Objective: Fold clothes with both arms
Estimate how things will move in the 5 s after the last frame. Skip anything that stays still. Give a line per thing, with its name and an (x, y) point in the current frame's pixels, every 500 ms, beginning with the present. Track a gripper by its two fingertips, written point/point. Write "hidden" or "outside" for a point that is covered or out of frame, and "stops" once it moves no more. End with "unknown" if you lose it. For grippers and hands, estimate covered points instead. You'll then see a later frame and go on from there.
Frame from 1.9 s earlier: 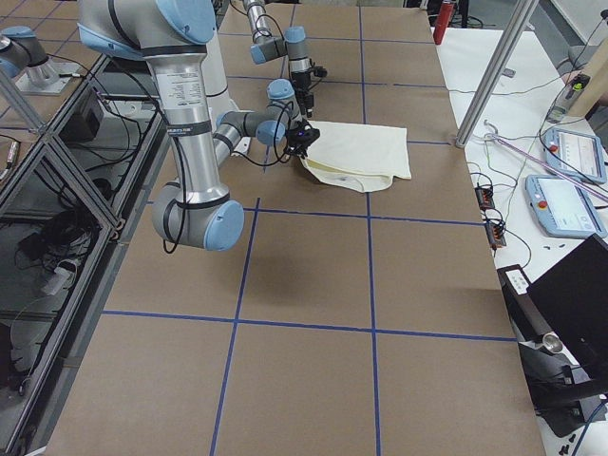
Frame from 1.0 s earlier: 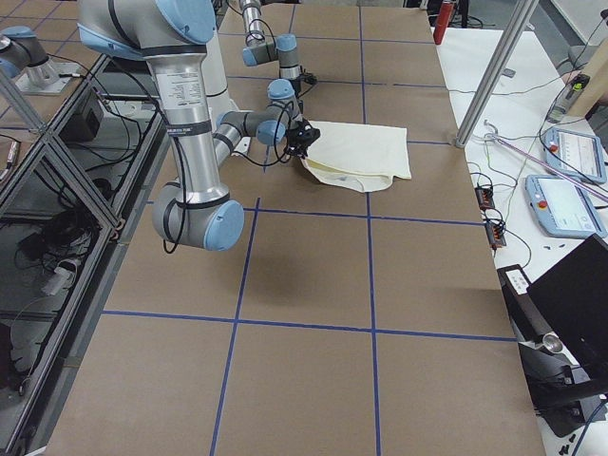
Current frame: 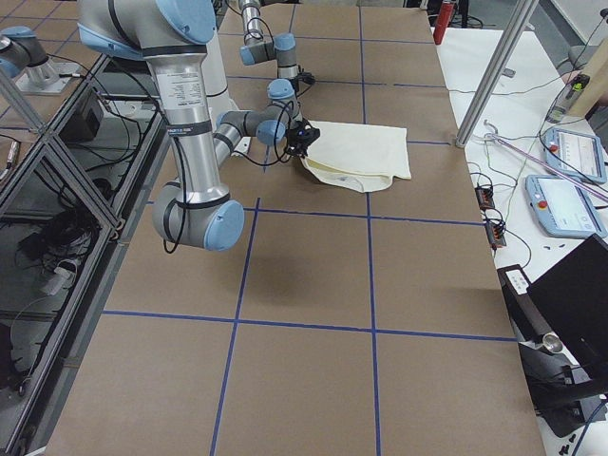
cream cloth garment: (356, 153) (343, 148) (340, 145) (340, 144) (346, 146) (353, 148) (354, 148) stops
robot's left gripper: (293, 123)/(294, 123) (284, 106)/(284, 106) (286, 87)/(286, 87) (332, 81)/(332, 81) (361, 92)/(362, 92) (393, 99)/(395, 99) (389, 88)/(394, 90) (378, 94)/(380, 95) (376, 94)/(378, 95) (372, 90)/(375, 90) (367, 81)/(370, 82)
robot's right gripper: (305, 156)/(304, 158) (299, 152)/(297, 153) (293, 137)/(292, 138) (328, 136)/(326, 138) (351, 142)/(349, 143) (381, 149)/(377, 154) (399, 135)/(387, 150) (385, 135)/(374, 149) (376, 139)/(366, 153) (375, 141)/(364, 155) (376, 154)/(367, 163)

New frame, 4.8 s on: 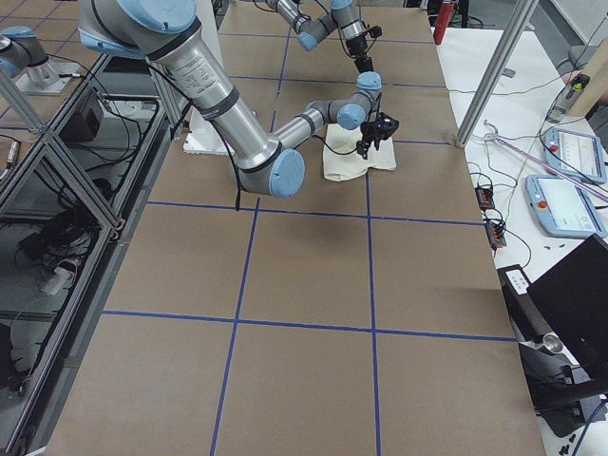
cream cloth garment: (357, 148) (359, 150) (361, 151) (363, 152) stops
robot's left gripper: (368, 84)/(371, 84) (366, 80)/(369, 80) (366, 80)/(369, 80) (366, 80)/(369, 80) (364, 83)/(367, 83) (359, 100)/(362, 101) (361, 107)/(361, 107) stops
robot's right gripper: (376, 148)/(365, 159) (376, 160)/(372, 163) (379, 161)/(379, 161) (389, 164)/(389, 164) (390, 171)/(390, 172) (395, 165)/(391, 169) (395, 167)/(395, 167) (399, 158)/(387, 170) (394, 160)/(383, 171) (384, 165)/(379, 170) (382, 167)/(382, 167)

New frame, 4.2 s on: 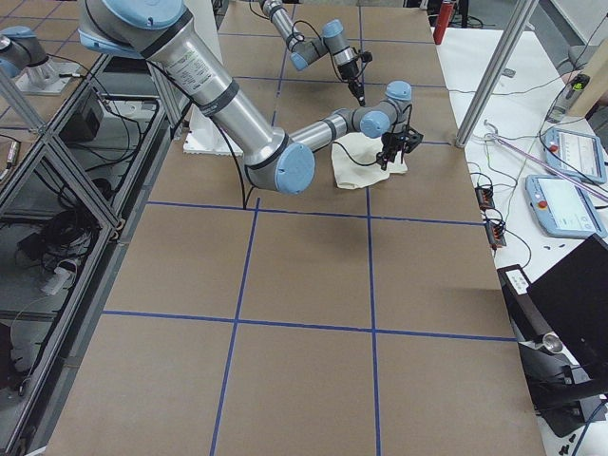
robot's left gripper: (363, 106)/(363, 106) (362, 107)/(362, 107) (359, 117)/(359, 117) (357, 122)/(358, 122) (350, 128)/(350, 128) (334, 128)/(334, 128) (315, 131)/(315, 131) (329, 121)/(329, 121) (341, 123)/(341, 123) (343, 129)/(343, 129) (342, 130)/(342, 130)
robot's right gripper: (388, 163)/(381, 170) (381, 168)/(381, 169) (383, 166)/(382, 166) (384, 164)/(384, 165) (385, 163)/(384, 163) (385, 163)/(385, 163) (385, 163)/(385, 163) (386, 160)/(385, 160) (394, 152)/(387, 160) (399, 150)/(386, 165) (401, 151)/(388, 166)

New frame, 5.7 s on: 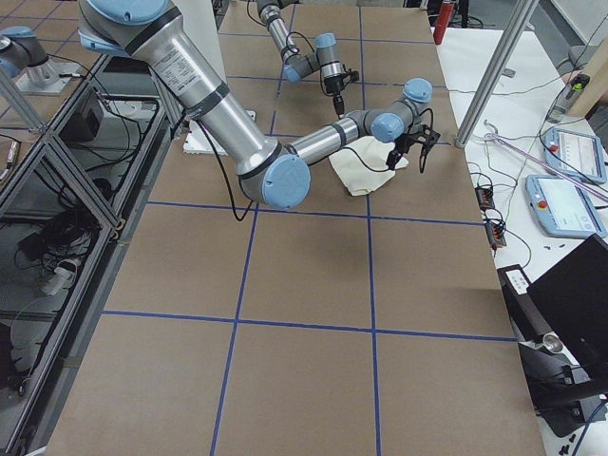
robot's left gripper: (345, 125)/(345, 125) (350, 134)/(350, 134) (345, 128)/(345, 128) (339, 117)/(339, 117) (341, 89)/(341, 89) (353, 50)/(353, 50) (371, 17)/(370, 18) (375, 0)/(372, 7) outside/(364, 1) outside/(355, 0) outside/(355, 0)
robot's right gripper: (404, 155)/(391, 171) (404, 156)/(392, 172) (404, 154)/(392, 170) (402, 153)/(389, 170) (396, 170)/(386, 190) (386, 217)/(383, 243) (372, 262)/(375, 292) (368, 280)/(370, 312) (361, 283)/(362, 316) (355, 289)/(356, 321) (356, 283)/(357, 314)

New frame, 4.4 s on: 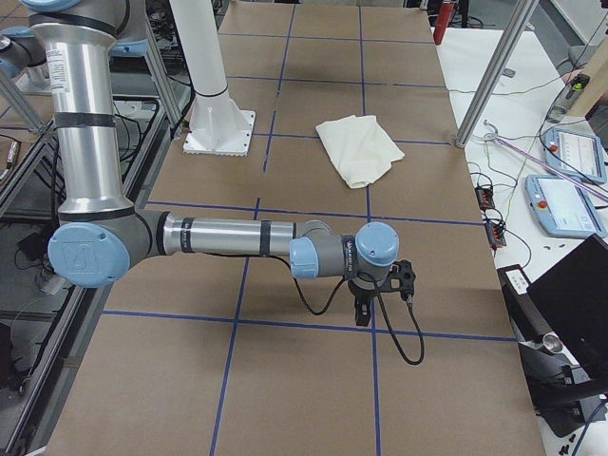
robot's left gripper: outside outside/(354, 0) outside outside outside outside outside outside stops
robot's right gripper: (357, 288)/(357, 320) (355, 286)/(356, 318) (356, 274)/(358, 305) stops

